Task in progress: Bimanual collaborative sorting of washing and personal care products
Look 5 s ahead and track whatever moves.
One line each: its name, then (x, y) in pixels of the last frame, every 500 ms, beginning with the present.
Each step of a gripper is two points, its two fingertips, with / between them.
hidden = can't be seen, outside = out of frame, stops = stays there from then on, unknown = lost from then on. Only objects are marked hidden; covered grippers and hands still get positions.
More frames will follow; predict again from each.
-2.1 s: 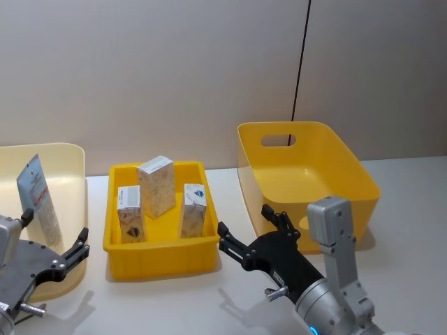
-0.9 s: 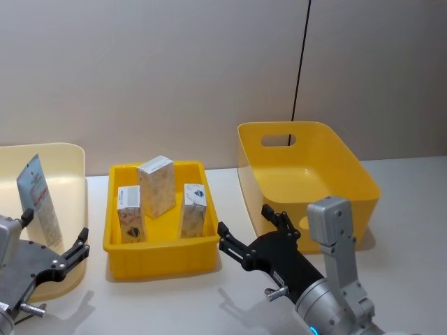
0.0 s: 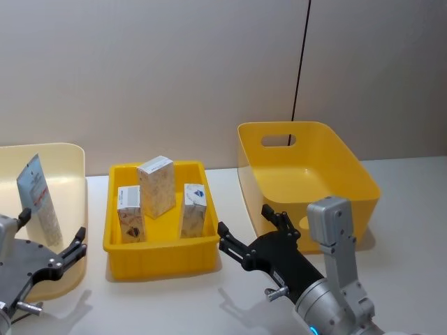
blue and white cleanser tube: (40, 203) (40, 203) (40, 203) (40, 203) (40, 203) (40, 202) (40, 197) (39, 192) (47, 180) (64, 172) (105, 187)
robot's left gripper: (25, 208)/(78, 226) (8, 209)/(61, 221) outside/(45, 212) outside/(48, 200) (8, 186)/(56, 189) (20, 180)/(54, 183) (31, 180)/(45, 181) (31, 168)/(42, 169) (28, 140)/(38, 142) (56, 137)/(65, 140) (107, 153)/(114, 158)

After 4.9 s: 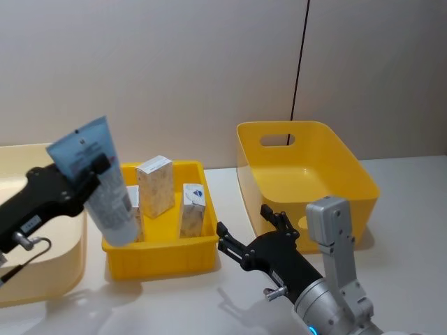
blue and white cleanser tube: (98, 182) (135, 204) (142, 208) (148, 212) (152, 214) (152, 214) (152, 214) (152, 216) (154, 217) (155, 217) (171, 210)
robot's left gripper: (96, 148)/(104, 153) (136, 169)/(143, 175) (148, 176)/(155, 183) (152, 179)/(158, 185) (153, 180)/(160, 186) (153, 180)/(160, 186) (153, 180)/(160, 186) (153, 180)/(160, 186) (153, 179)/(160, 186) (149, 172)/(169, 191) (143, 169)/(173, 197)
robot's right gripper: (220, 227)/(263, 209) (220, 227)/(263, 209) (217, 232)/(259, 211) (210, 246)/(246, 219) (186, 260)/(216, 227) (165, 262)/(196, 226) (141, 262)/(172, 222) (126, 257)/(155, 220) (125, 249)/(145, 223) (125, 247)/(142, 225) (143, 236)/(159, 217)

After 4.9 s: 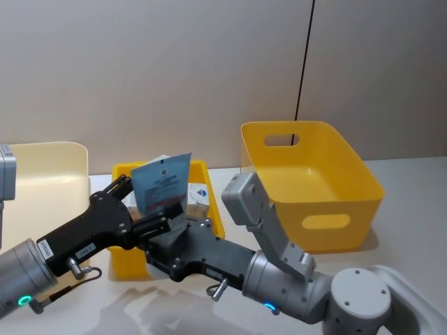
blue and white cleanser tube: (161, 215) (209, 191) (258, 154) (302, 115) (322, 111) (328, 126) (316, 139) (307, 150) (305, 163) (293, 183) (285, 195)
robot's right gripper: (137, 239)/(153, 220) (183, 213)/(200, 198) (234, 167)/(252, 154) (279, 118)/(300, 107) (309, 119)/(330, 111) (309, 139)/(329, 131) (296, 155)/(315, 148) (290, 163)/(311, 156) (280, 169)/(319, 155) (279, 170)/(320, 156) (281, 152)/(323, 139)

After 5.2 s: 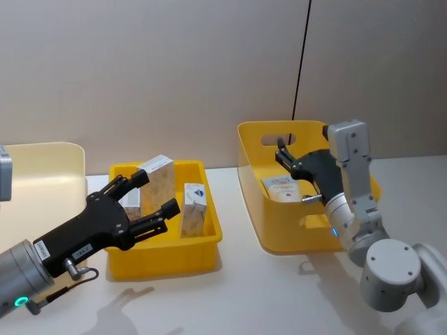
robot's left gripper: (143, 169)/(173, 197) (137, 174)/(169, 201) (115, 188)/(153, 212) (89, 197)/(132, 219) (57, 204)/(106, 225) (30, 208)/(83, 227) stops
robot's right gripper: (280, 141)/(324, 128) (277, 140)/(320, 126) (253, 176)/(296, 161) (229, 213)/(272, 196) (220, 227)/(263, 209) (220, 227)/(263, 209) (220, 227)/(263, 209) (216, 219)/(258, 201) (201, 208)/(243, 191) (185, 204)/(225, 189) (170, 203)/(210, 187)

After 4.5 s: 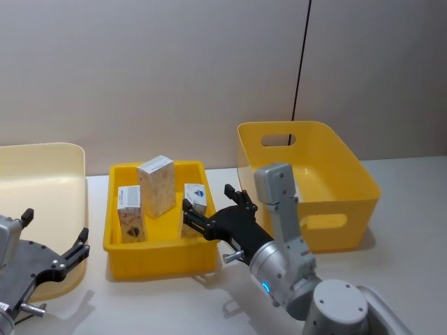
small soap box with blue logo: (193, 211) (193, 211) (193, 211) (192, 209) (191, 205) (190, 200) (196, 168) (231, 129) (276, 111) (311, 132) (319, 153)
robot's right gripper: (185, 204)/(225, 189) (170, 203)/(210, 187) (171, 204)/(212, 189) (171, 207)/(209, 194) (179, 205)/(200, 197) (181, 195)/(199, 189) (187, 160)/(205, 153) (215, 111)/(235, 106) (273, 97)/(295, 94) (309, 121)/(331, 120) (317, 145)/(339, 144)

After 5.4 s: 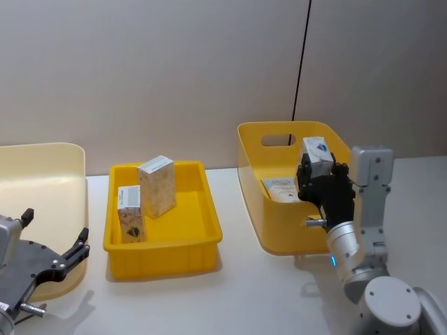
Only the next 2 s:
small soap box with blue logo: (314, 168) (292, 195) (288, 198) stops
robot's right gripper: (306, 158)/(326, 157) (292, 164)/(323, 162) (283, 167)/(328, 163) (280, 151)/(326, 146) (277, 134)/(324, 129)

